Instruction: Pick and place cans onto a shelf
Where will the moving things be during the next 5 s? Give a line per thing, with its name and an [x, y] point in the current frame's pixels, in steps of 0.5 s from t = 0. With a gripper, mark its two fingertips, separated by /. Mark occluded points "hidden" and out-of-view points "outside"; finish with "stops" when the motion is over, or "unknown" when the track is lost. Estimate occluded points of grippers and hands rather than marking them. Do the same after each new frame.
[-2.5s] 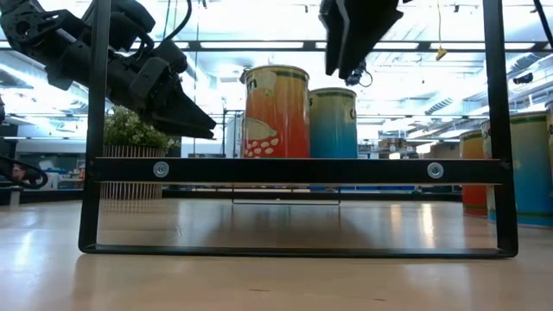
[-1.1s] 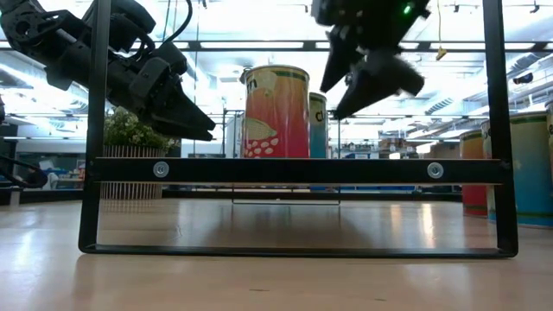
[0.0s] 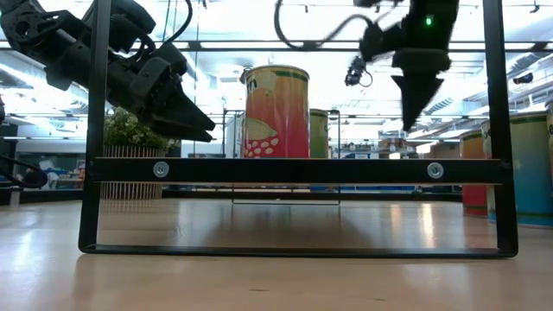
orange-red pineapple can: [483, 173] [490, 173] [498, 174] [455, 146] [400, 111] [357, 102] [339, 124] [334, 130] [334, 130] [330, 131] [327, 132]
blue tomato can: [524, 169] [529, 169] [535, 169] stops
robot's right gripper: [403, 131]/[409, 125] [449, 160]/[462, 163] [498, 154]/[507, 158] [497, 145]/[500, 149] [399, 71]/[409, 90] [351, 65]/[352, 84] [338, 104]/[333, 115] [335, 94]/[331, 102] [371, 77]/[364, 77] [355, 114]/[353, 105] [404, 95]/[397, 94]

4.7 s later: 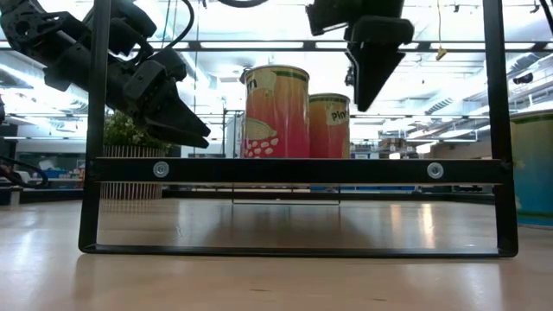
orange-red corn can: [276, 117] [276, 117] [278, 117] [283, 118] [289, 118] stops
blue tomato can: [536, 168] [536, 168] [548, 168] [551, 169] [550, 168] [530, 158] [473, 138] [436, 162] [429, 169] stops
robot's left gripper: [208, 146]/[210, 134] [207, 147]/[209, 135] [207, 147]/[209, 135] [202, 153]/[204, 142] [202, 154]/[204, 143] [203, 153]/[204, 143] [202, 154]/[204, 143] [202, 154]/[203, 142] stops
robot's right gripper: [362, 110]/[359, 103] [428, 110]/[424, 117] [512, 145]/[507, 153] outside outside [529, 123]/[513, 130] [460, 63]/[454, 86] [427, 53]/[424, 76] [460, 63]/[427, 82] [445, 93]/[420, 105] [487, 99]/[448, 98]

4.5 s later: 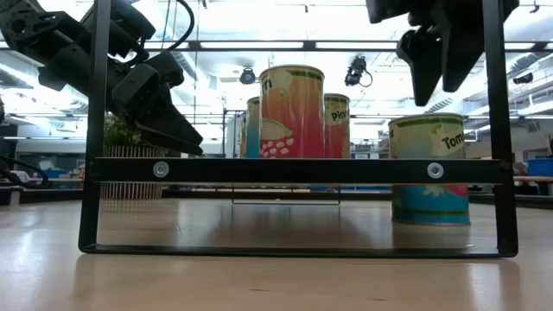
orange-red corn can: [292, 117] [292, 117] [292, 117] [292, 117] [292, 117] [292, 117] [292, 117] [292, 116] [286, 113] [277, 98] [277, 98]
robot's left gripper: [202, 153]/[202, 142] [201, 155]/[199, 142] [198, 158]/[197, 146] [209, 143]/[215, 123] [212, 112]/[209, 80] [218, 94]/[224, 66] [237, 98]/[252, 85] [235, 112]/[254, 105] [243, 114]/[264, 108] [239, 102]/[252, 100] [230, 68]/[239, 53]
robot's right gripper: [447, 93]/[420, 105] [485, 99]/[447, 98] [536, 81]/[484, 94] [502, 49]/[461, 75] [423, 49]/[404, 68] [353, 46]/[330, 36] [355, 84]/[324, 59] [330, 100]/[303, 65] [311, 100]/[287, 63] [309, 87]/[283, 54] [365, 74]/[349, 76]

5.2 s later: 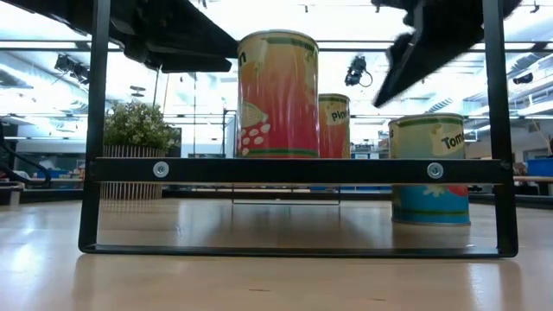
blue tomato can: [429, 169] [429, 169] [430, 169] [401, 139] [372, 108] [359, 104] [357, 115] [342, 117] hidden hidden hidden
robot's left gripper: [230, 66]/[240, 51] [230, 66]/[240, 50] [228, 64]/[236, 48] [221, 46]/[227, 23] [221, 48]/[226, 25] [221, 48]/[226, 25] [221, 48]/[226, 25] [221, 49]/[227, 24] [219, 49]/[224, 24] [217, 56]/[223, 31] [217, 55]/[221, 33]
robot's right gripper: [388, 93]/[374, 104] [405, 141]/[396, 140] [416, 146]/[407, 145] [385, 83]/[362, 88] [356, 54]/[335, 68] [355, 69]/[330, 84] [351, 26]/[327, 42] [411, 97]/[394, 95] [399, 99]/[390, 97] [505, 99]/[470, 119] outside/[533, 139]

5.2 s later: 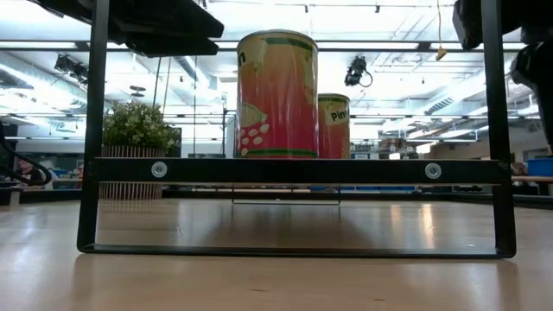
orange-red pineapple can: hidden hidden [479, 88] [424, 88] [373, 103] [350, 116] [341, 119] [340, 119] [330, 119] stops
robot's left gripper: [217, 51]/[221, 32] [218, 48]/[221, 36] [216, 48]/[222, 38] [218, 52]/[221, 28] [216, 57]/[223, 21] [215, 61]/[219, 23] [214, 62]/[218, 24] [212, 69]/[216, 33] [210, 72]/[213, 38] [188, 99]/[205, 87] [208, 129]/[229, 121]
robot's right gripper: outside outside outside/[527, 99] [427, 63]/[410, 84] [372, 78]/[363, 95] [355, 85]/[342, 103] [348, 66]/[337, 85] [405, 114]/[385, 115] [371, 133]/[354, 134] [393, 94]/[378, 100] [404, 77]/[389, 93]

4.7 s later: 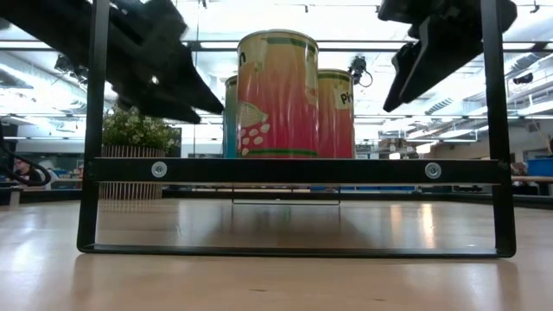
robot's left gripper: [200, 118]/[221, 108] [204, 108]/[222, 97] [203, 45]/[211, 22] [211, 65]/[207, 34] [166, 66]/[152, 31] [150, 51]/[130, 25] [137, 50]/[110, 22] [127, 45]/[79, 15] stops
robot's right gripper: [399, 100]/[385, 109] [410, 66]/[395, 84] [424, 43]/[403, 73] [432, 11]/[404, 46] [445, 33]/[415, 62] [469, 13]/[430, 48] [473, 7]/[435, 45] [466, 14]/[432, 49] stops

